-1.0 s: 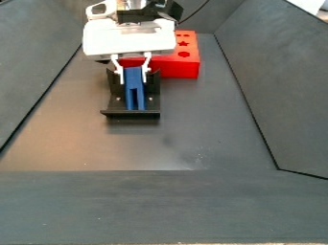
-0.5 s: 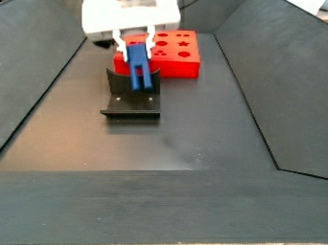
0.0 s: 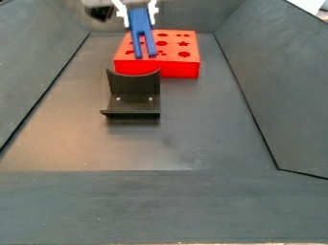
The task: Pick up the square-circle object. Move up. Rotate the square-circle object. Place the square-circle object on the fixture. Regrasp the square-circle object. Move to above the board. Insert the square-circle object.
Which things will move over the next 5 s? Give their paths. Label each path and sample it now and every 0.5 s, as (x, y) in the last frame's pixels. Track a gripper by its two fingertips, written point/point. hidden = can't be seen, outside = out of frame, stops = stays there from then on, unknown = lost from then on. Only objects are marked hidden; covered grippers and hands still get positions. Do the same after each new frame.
blue two-pronged square-circle peg: (141, 31) (143, 4) hidden hidden hidden hidden hidden hidden (179, 5) (180, 11) (180, 16)
gripper: (132, 29)/(151, 27) outside outside outside outside outside outside outside outside (173, 7)/(185, 7) (174, 14)/(185, 14)

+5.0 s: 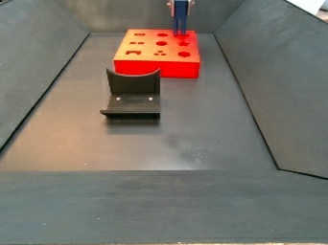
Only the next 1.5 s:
blue two-pronged square-circle peg: (180, 16) (183, 17) (186, 17) (180, 24)
gripper: (174, 14)/(185, 14) (177, 15)/(188, 14) (179, 15)/(191, 14) (173, 23)/(184, 22)

